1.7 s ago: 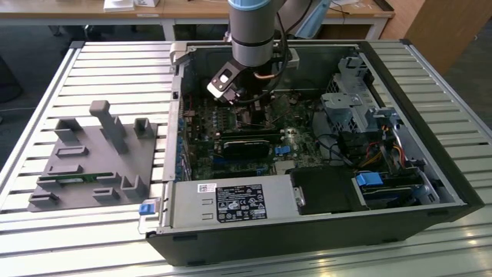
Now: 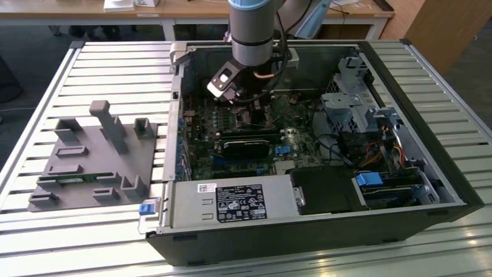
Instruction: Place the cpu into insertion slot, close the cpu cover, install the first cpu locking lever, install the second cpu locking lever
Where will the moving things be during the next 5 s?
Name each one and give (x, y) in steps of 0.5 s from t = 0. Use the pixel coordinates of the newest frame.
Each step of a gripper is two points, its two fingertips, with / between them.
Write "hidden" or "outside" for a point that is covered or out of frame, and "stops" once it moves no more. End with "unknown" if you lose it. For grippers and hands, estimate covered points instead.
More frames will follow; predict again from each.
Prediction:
gripper: (255, 130)/(252, 114) (254, 129)/(251, 114) (254, 129)/(251, 114) (255, 128)/(252, 112) (255, 125)/(252, 110) (254, 123)/(252, 113) (253, 120)/(253, 117) stops

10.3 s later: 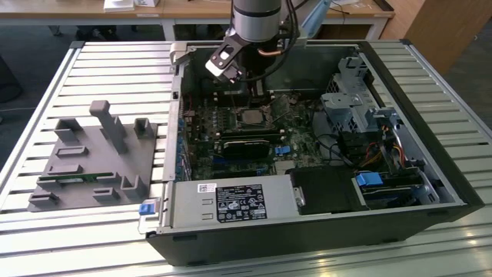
gripper: (254, 112)/(254, 111) (256, 112)/(256, 111) (258, 112)/(258, 111) (258, 111)/(258, 110) (258, 109)/(258, 109) (260, 109)/(260, 109) (264, 108)/(264, 108) (266, 105)/(266, 105) (270, 104)/(270, 104) (275, 104)/(275, 104) (279, 104)/(279, 104)

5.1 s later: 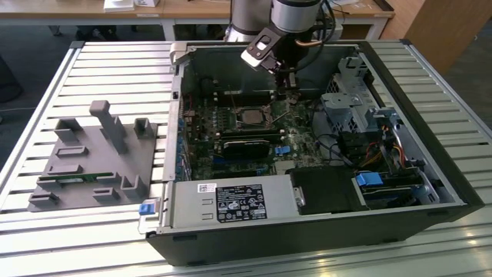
gripper: (279, 104)/(279, 103) (282, 104)/(281, 104) (284, 104)/(284, 103) (286, 103)/(286, 103) (286, 104)/(286, 104) (286, 104)/(286, 104) (286, 104)/(286, 104) (288, 104)/(288, 104) stops

